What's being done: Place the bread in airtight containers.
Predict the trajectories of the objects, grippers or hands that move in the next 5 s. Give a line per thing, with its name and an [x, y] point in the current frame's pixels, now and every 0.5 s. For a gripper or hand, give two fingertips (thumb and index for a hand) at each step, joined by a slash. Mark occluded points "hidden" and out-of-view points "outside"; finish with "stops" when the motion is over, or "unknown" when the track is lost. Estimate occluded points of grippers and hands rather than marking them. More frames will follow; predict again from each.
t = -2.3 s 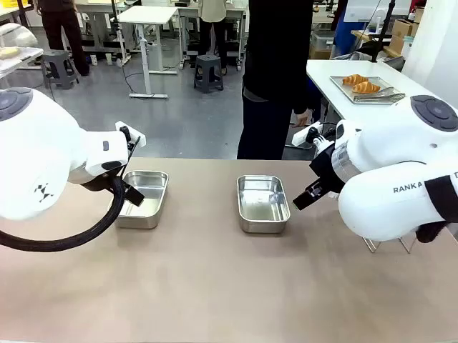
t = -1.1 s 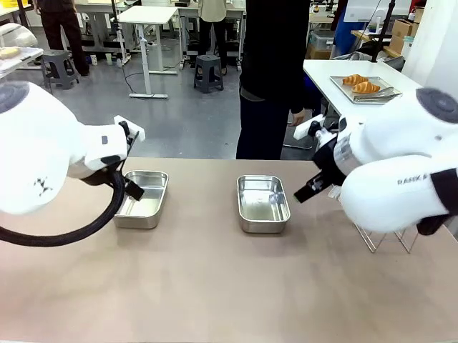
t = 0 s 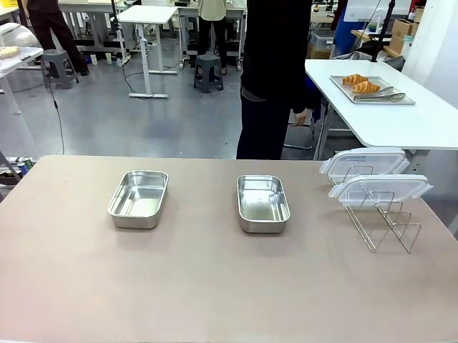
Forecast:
golden croissant: [366, 88] [366, 88] [366, 88] [366, 88] [365, 85] [364, 81] [357, 77] [325, 75] [294, 72] [244, 78] [216, 79]
golden croissant: [355, 80] [355, 80] [355, 80] [355, 80] [355, 78] [354, 73] [350, 70] [334, 70] [318, 70] [275, 77] [253, 80]
metal baking tray: [371, 90] [371, 90] [371, 90] [371, 90] [371, 88] [370, 83] [363, 80] [333, 78] [304, 77] [252, 84] [220, 85]
metal tongs: [381, 96] [381, 96] [381, 96] [381, 96] [380, 93] [379, 89] [369, 85] [323, 80] [277, 76] [213, 79] [180, 79]
hand on the left: [305, 121]/[297, 126] [303, 121]/[295, 126] [302, 121]/[293, 126] [334, 96]/[330, 102] [356, 85]/[354, 92] [366, 87]/[364, 95] [363, 87]/[361, 96] [310, 80]/[307, 87] [258, 74]/[253, 79] [198, 78]/[194, 82] [166, 76]/[162, 80]
hand on the right: outside outside outside [327, 61]/[326, 67] outside outside outside outside [331, 67]/[327, 72] [296, 76]/[291, 80] [279, 79]/[276, 84]

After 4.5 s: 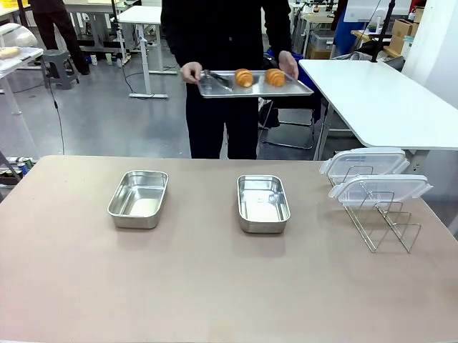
golden croissant: [244, 78] [216, 79] [213, 87] [211, 94] [209, 100] [215, 96] [220, 92] [216, 92] stops
golden croissant: [275, 77] [253, 80] [252, 87] [250, 95] [250, 100] [256, 97] [261, 94] [257, 93] stops
metal baking tray: [252, 84] [220, 85] [218, 93] [215, 101] [214, 107] [219, 103] [224, 99] [220, 99] stops
metal tongs: [213, 79] [180, 79] [176, 87] [172, 95] [171, 101] [176, 96] [181, 92] [178, 93] stops
hand on the left: [198, 78]/[194, 82] [166, 76]/[162, 80] [161, 84]/[157, 88] [156, 92]/[152, 95] [154, 97]/[149, 101] [161, 93]/[156, 97] [168, 89]/[163, 94] [165, 90]/[159, 94] stops
hand on the right: [296, 76]/[291, 80] [279, 79]/[276, 84] [277, 81]/[276, 90] [274, 82]/[277, 96] [274, 82]/[279, 100] [278, 80]/[284, 99] [283, 78]/[289, 97] [277, 79]/[284, 97] [276, 80]/[283, 97] [278, 82]/[285, 98] [278, 84]/[284, 99]
robot's left gripper: outside outside outside outside outside [6, 132]/[11, 123] [64, 129]/[47, 124] [78, 149]/[52, 147] [78, 147]/[53, 144] [109, 159]/[83, 156] [124, 175]/[97, 171]
robot's right gripper: outside outside outside outside outside [451, 128]/[450, 141] [364, 129]/[341, 138] [347, 158]/[317, 162] [349, 152]/[319, 157] [316, 166]/[284, 168] [302, 175]/[270, 178]

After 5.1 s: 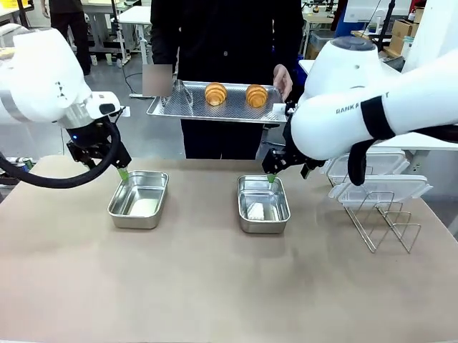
stainless steel container: [139, 199] [139, 199] [138, 199] [136, 199] [132, 199] [135, 190] [142, 169] [148, 149] stops
stainless steel container: [263, 204] [263, 204] [263, 204] [265, 205] [268, 205] [272, 196] [281, 174] [291, 153] stops
golden croissant: [215, 94] [213, 94] [214, 93] [214, 91] [214, 90] [213, 89] [213, 86] [213, 83] [213, 88] [212, 95] [209, 93]
golden croissant: [256, 96] [254, 96] [254, 94] [254, 92] [254, 91] [254, 90] [254, 87] [254, 84] [254, 88] [252, 94] [252, 97]
metal baking tray: [220, 101] [217, 102] [218, 100] [219, 98] [218, 97] [218, 96] [218, 93] [219, 90] [219, 95] [219, 103] [218, 105]
metal tongs: [177, 94] [176, 94] [176, 93] [176, 91] [176, 90] [175, 89] [175, 87] [175, 84] [175, 89] [193, 81] [204, 76]
hand on the left: [162, 90]/[157, 94] [160, 90]/[155, 94] [160, 89]/[155, 93] [160, 87]/[155, 92] [159, 86]/[155, 91] [159, 85]/[154, 90] [160, 81]/[154, 87] [160, 77]/[153, 84] [177, 83]/[161, 87] [197, 74]/[180, 81] [203, 66]/[190, 75]
robot's left gripper: [126, 178]/[98, 174] [127, 193]/[97, 191] [127, 197]/[99, 196] [119, 198]/[107, 198] [115, 198]/[113, 197] [116, 191]/[114, 191] [124, 155]/[122, 156] [131, 147]/[129, 148] stops
robot's right gripper: [301, 177]/[270, 181] [300, 196]/[270, 199] [301, 203]/[273, 205] [295, 205]/[282, 206] [288, 204]/[286, 204] [291, 197]/[288, 197] [305, 160]/[302, 159] [314, 152]/[311, 152] stops

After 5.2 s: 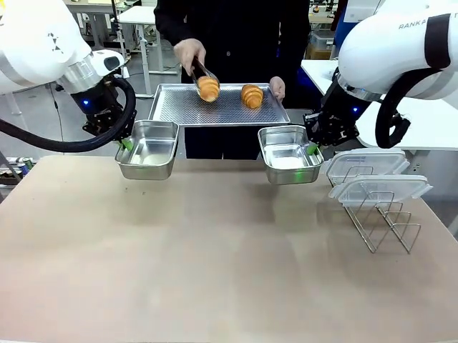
stainless steel container: [148, 150] [148, 150] [148, 150] [148, 150] [148, 150] [148, 150] [142, 168] [136, 195] [137, 207] stops
golden croissant: [208, 89] [184, 117] [159, 146] [154, 152] [154, 152] [154, 152] [147, 169] [142, 197] [143, 209] stops
golden croissant: [252, 96] [252, 95] [251, 93] [243, 92] [232, 92] [228, 91] [234, 86] [244, 83] [245, 85] [244, 88] [256, 108]
metal baking tray: [218, 104] [218, 103] [217, 102] [208, 101] [198, 100] [193, 100] [201, 95] [211, 91] [211, 93] [209, 97] [212, 98]
metal tongs: [203, 76] [183, 89] [163, 101] [159, 101] [159, 97] [157, 96] [164, 90] [177, 83] [207, 72] [227, 73] [241, 87]
hand on the left: [202, 65]/[190, 74] [187, 78]/[170, 86] [173, 92]/[150, 97] [168, 91]/[147, 97] [165, 88]/[147, 95] [162, 86]/[144, 95] [168, 82]/[150, 91] [181, 77]/[164, 85] [204, 64]/[192, 76] [216, 61]/[209, 74] [228, 71]/[221, 84]
hand on the right: [276, 93]/[279, 101] [276, 92]/[279, 98] [275, 90]/[278, 96] [266, 90]/[270, 95] [255, 89]/[259, 94] [251, 89]/[255, 94] [258, 84]/[262, 89] [269, 81]/[272, 87] stops
robot's left gripper: [131, 149]/[128, 149] [131, 149]/[128, 149] [131, 149]/[128, 149] [131, 149]/[128, 149] [131, 149]/[128, 149] [131, 149]/[128, 149] [127, 159]/[125, 160] [117, 203]/[115, 203] [124, 204]/[113, 207] [124, 177]/[104, 183] [74, 113]/[65, 119]

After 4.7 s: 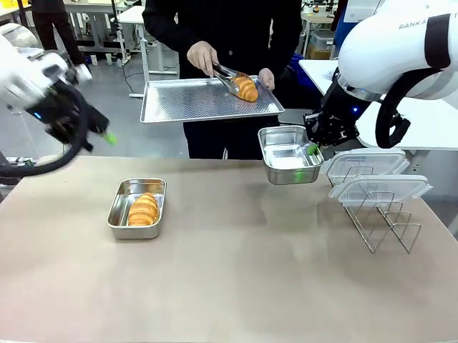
stainless steel container: [290, 154] [290, 154] [290, 154] [290, 154] [290, 156] [278, 179] [275, 197] [274, 201] stops
golden croissant: [245, 88] [264, 122] [283, 156] [283, 156] [283, 158] [273, 181] [270, 199] [268, 203] stops
metal baking tray: [210, 99] [214, 98] [218, 96] [202, 99] [195, 103] [206, 96] [239, 79] [284, 65] [323, 64] [358, 77] [367, 87]
metal tongs: [229, 77] [248, 94] [268, 110] [187, 100] [155, 99] [166, 93] [214, 79] [279, 67] [327, 69] [371, 84] [377, 93]
hand on the left: [217, 63]/[211, 76] [236, 77]/[228, 89] [255, 91]/[245, 103] [184, 88]/[170, 99] [156, 90]/[138, 100] [158, 78]/[146, 92] [193, 78]/[189, 88] [264, 71]/[263, 79] outside [374, 87]/[369, 95] [381, 97]/[375, 105]
hand on the right: [268, 85]/[271, 90] [270, 84]/[273, 89] [273, 83]/[276, 88] [256, 87]/[259, 91] [249, 90]/[252, 95] [254, 80]/[257, 85] [270, 62]/[273, 66] [284, 48]/[286, 52] [306, 46]/[307, 51] [336, 55]/[339, 60] outside
robot's left gripper: [115, 143]/[94, 151] [40, 119]/[43, 119] [17, 137]/[26, 131] stops
robot's right gripper: [313, 154]/[310, 153] [313, 154]/[310, 153] [313, 154]/[310, 153] [313, 154]/[310, 153] [313, 155]/[310, 154] [300, 178]/[297, 178] [295, 200]/[293, 199] [296, 205]/[290, 203] [301, 171]/[281, 165] [322, 105]/[297, 100] [371, 100]/[365, 102]

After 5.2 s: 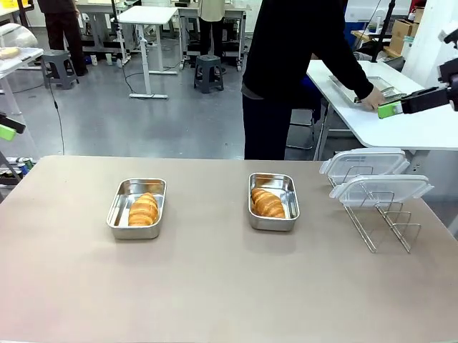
translucent plastic lid: [382, 190] [382, 190] [382, 190] [382, 190] [382, 190] [382, 190] [382, 190] [382, 189] [387, 168] [401, 119] [352, 71]
hand on the left: [384, 101]/[378, 109] [381, 102]/[374, 111] [347, 106]/[341, 114] [296, 118]/[290, 124] [311, 112]/[305, 119] [302, 129]/[295, 136] [291, 129]/[284, 136] [260, 113]/[255, 118] [221, 109]/[218, 113] [179, 109]/[176, 114] [171, 118]/[170, 123]
hand on the right: outside outside outside outside outside outside [296, 99]/[299, 102] [294, 100]/[296, 106] [282, 106]/[284, 111] [258, 110]/[260, 115] [248, 122]/[247, 127]
robot's right gripper: [381, 111]/[377, 113] [378, 113]/[374, 115] [380, 113]/[375, 115] [378, 131]/[380, 148] [386, 142]/[397, 170] [385, 160]/[398, 188] [379, 177]/[388, 197] [382, 179]/[386, 188] [385, 178]/[387, 182] [410, 117]/[411, 122] [379, 53]/[380, 60]

